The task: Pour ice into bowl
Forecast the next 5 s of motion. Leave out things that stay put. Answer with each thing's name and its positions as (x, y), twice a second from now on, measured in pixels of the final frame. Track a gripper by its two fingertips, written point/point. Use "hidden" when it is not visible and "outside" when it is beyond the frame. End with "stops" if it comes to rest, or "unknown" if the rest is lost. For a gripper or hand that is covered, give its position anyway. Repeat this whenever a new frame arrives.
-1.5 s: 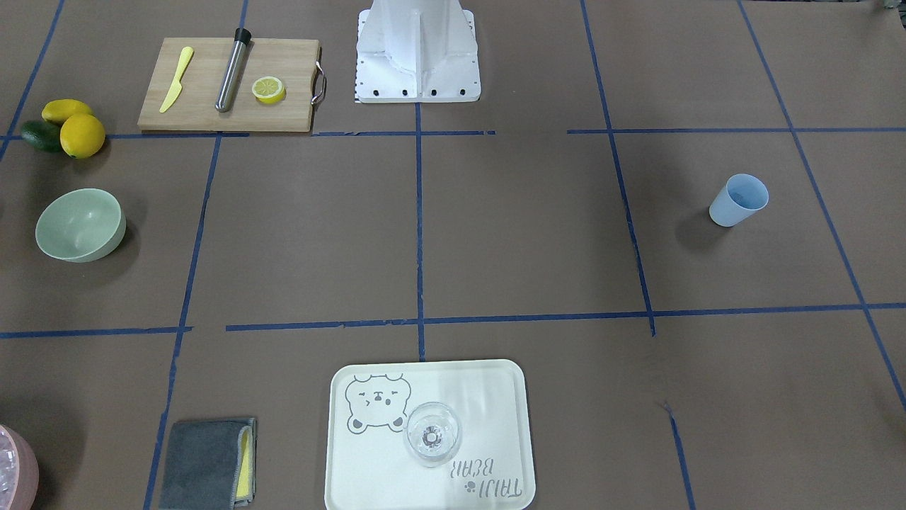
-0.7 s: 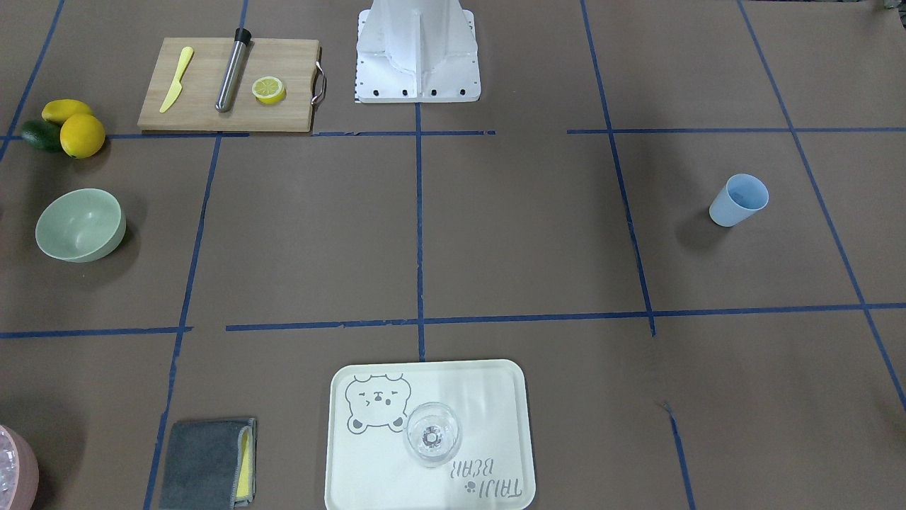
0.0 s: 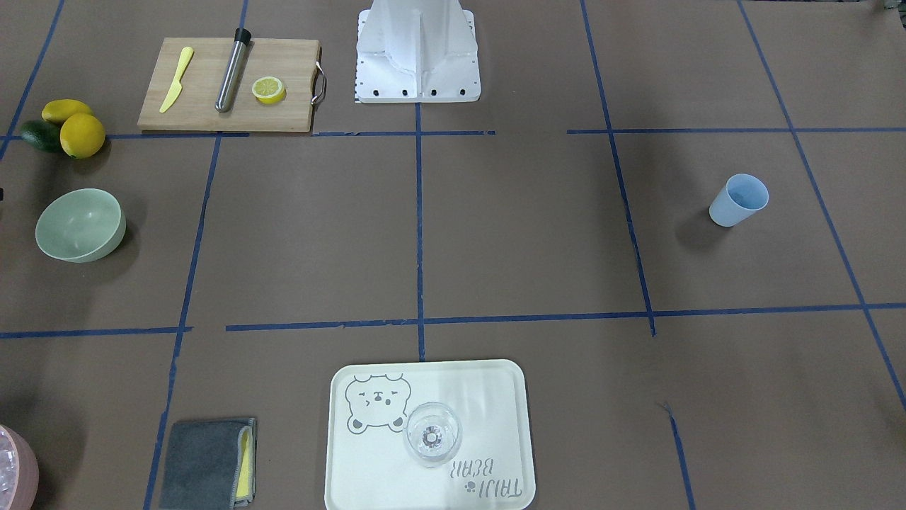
green bowl: (81, 225) (81, 225) (82, 225) (118, 225) (194, 224) (270, 223) (349, 219) (428, 215) (477, 212) stops
robot's left gripper: outside outside outside outside outside outside outside outside outside/(888, 193) (904, 222)/(844, 196) (865, 215)/(807, 191)
robot's right gripper: (3, 196)/outside (46, 220)/outside (76, 222)/(31, 235) (65, 230)/(59, 232) (99, 233)/(97, 233) (265, 219)/(263, 219) (413, 194)/(411, 194) (449, 195)/(447, 194) (461, 194)/(439, 190) (432, 179)/(391, 173) (380, 189)/(341, 182)

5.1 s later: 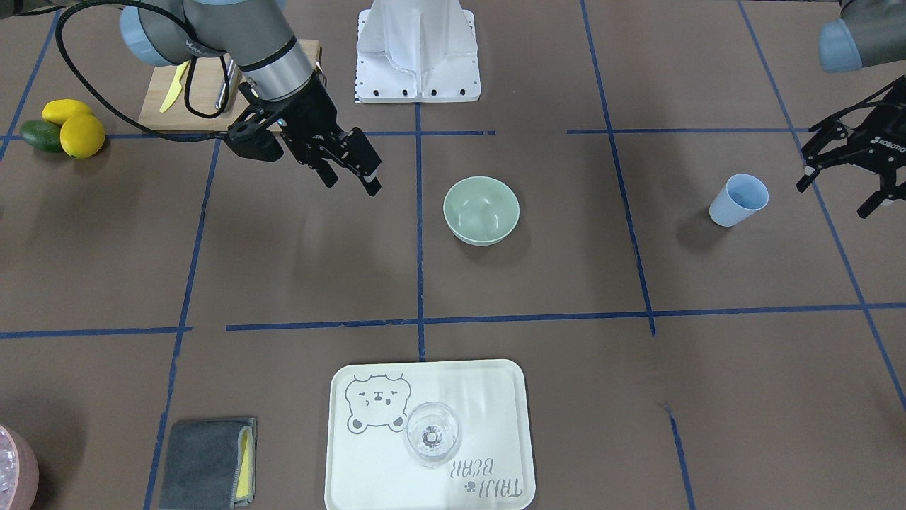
robot's left gripper: (859, 215)/(802, 191) (838, 200)/(784, 187) (815, 176)/(767, 168) (790, 173)/(743, 168) (778, 172)/(732, 168) (761, 181)/(715, 177) (758, 190)/(713, 188) (777, 200)/(731, 201) (773, 207)/(726, 209) (765, 213)/(718, 216) (769, 219)/(723, 223)
robot's right gripper: (375, 191)/(336, 184) (353, 198)/(314, 189) (349, 197)/(310, 187) (350, 195)/(311, 186) (349, 194)/(310, 185) (347, 194)/(308, 185) (346, 194)/(306, 186) (344, 195)/(305, 187) (343, 196)/(303, 188) (339, 199)/(298, 191) (337, 199)/(297, 192)

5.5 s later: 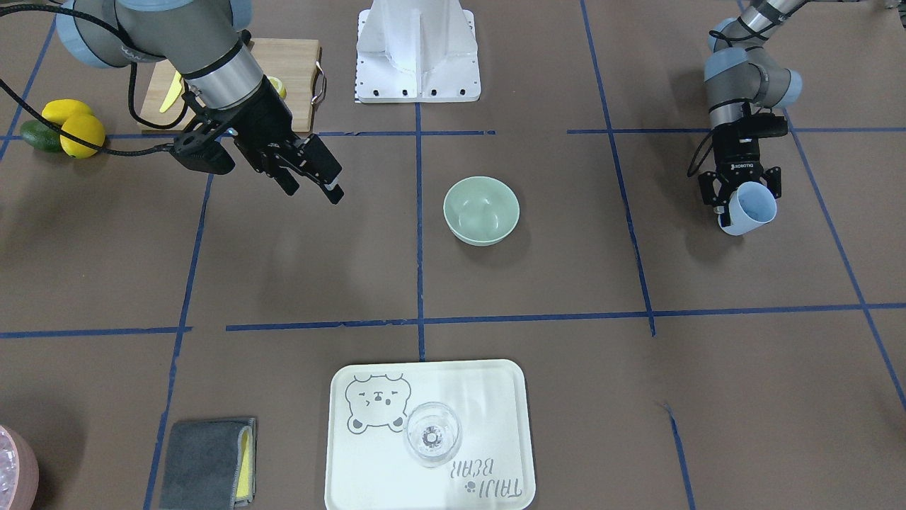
light blue cup: (747, 208) (709, 208) (671, 207) (611, 206) (577, 209) (556, 209) (535, 204) (531, 201) (527, 195) (521, 187) (518, 180)
ice cubes: hidden hidden (671, 211) (611, 210) (578, 213) (569, 215) hidden hidden hidden hidden (481, 217)
robot's left gripper: (764, 225)/(729, 228) (748, 227)/(710, 226) (685, 233)/(646, 225) (620, 233)/(582, 225) (608, 235)/(570, 231) (571, 231)/(540, 232) (546, 225)/(530, 228) (535, 220)/(530, 226) (527, 212)/(533, 219) (509, 193)/(523, 203) (509, 194)/(530, 204)
robot's right gripper: (337, 199)/(296, 192) (337, 199)/(296, 192) (318, 199)/(278, 191) (276, 195)/(237, 186) (260, 197)/(222, 188) (257, 199)/(217, 190) (257, 199)/(218, 191) (255, 201)/(216, 192) (244, 206)/(206, 195) (229, 211)/(192, 198) (222, 217)/(185, 203)

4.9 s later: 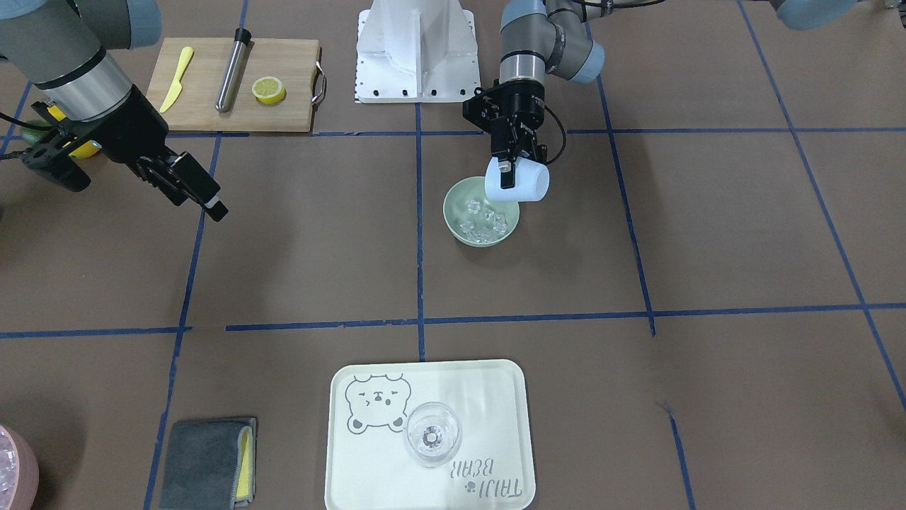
light blue cup: (515, 180) (533, 177) (550, 175) (569, 172) (592, 170) (643, 165) (658, 160) (647, 157) (620, 158) (596, 164) (618, 191)
robot's left gripper: (509, 193)/(529, 203) (513, 192)/(534, 202) (533, 181)/(547, 196) (570, 185)/(581, 200) (613, 178)/(614, 198) (661, 172)/(649, 198) (682, 163)/(660, 193) (672, 167)/(638, 193) (644, 176)/(599, 189) (615, 190)/(571, 194) (616, 222)/(578, 226)

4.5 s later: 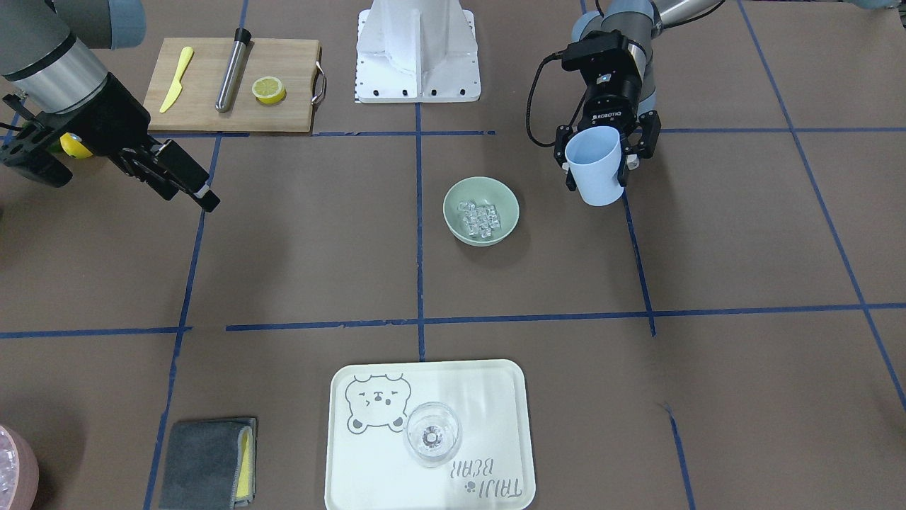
light blue cup: (596, 164) (618, 191) (640, 218) (673, 230) (719, 224) (731, 219) (734, 215) (735, 211) (731, 206) stops
robot's left gripper: (615, 190)/(570, 195) (616, 223)/(579, 226) (649, 252)/(610, 249) (685, 257)/(646, 250) (739, 245)/(698, 242) (771, 242)/(730, 242) (747, 234)/(711, 233) (752, 228)/(716, 228) (744, 224)/(710, 224) stops
robot's right gripper: (214, 207)/(176, 196) (215, 205)/(176, 195) (216, 200)/(178, 191) (217, 196)/(178, 188) (217, 190)/(179, 183) (218, 189)/(179, 183) (218, 189)/(179, 183) (218, 188)/(179, 182) (220, 188)/(181, 182) (223, 185)/(184, 179) (224, 181)/(185, 176)

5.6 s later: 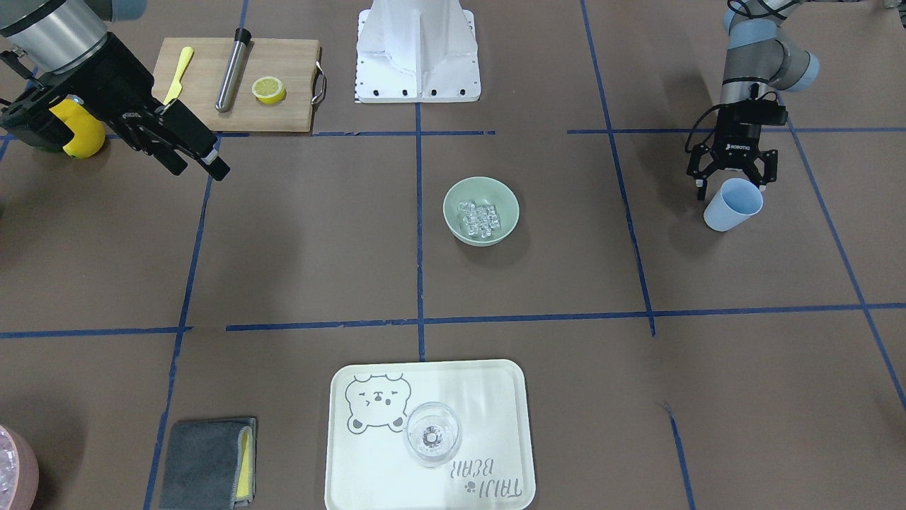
green bowl: (481, 211) (481, 211) (481, 211) (481, 211) (481, 211) (481, 211) (481, 211) (461, 211) (376, 213) (291, 214) (218, 215)
ice cubes: (478, 218) (478, 218) (478, 218) (478, 218) (478, 218) (478, 218) (478, 218) (459, 218) (380, 219) (301, 220) (234, 221)
robot's left gripper: (751, 206)/(703, 202) (760, 184)/(712, 176) (782, 179)/(733, 167) (821, 191)/(768, 178) (839, 227)/(782, 210) (873, 261)/(811, 242) (883, 261)/(821, 244) (887, 252)/(826, 237) stops
robot's right gripper: (224, 176)/(185, 172) (228, 174)/(189, 170) (271, 165)/(230, 163) (323, 152)/(278, 151) (386, 166)/(338, 163) (438, 188)/(391, 183) (469, 209)/(424, 203) (464, 216)/(436, 212) (435, 204)/(434, 204) (333, 202)/(331, 202) (151, 221)/(148, 221)

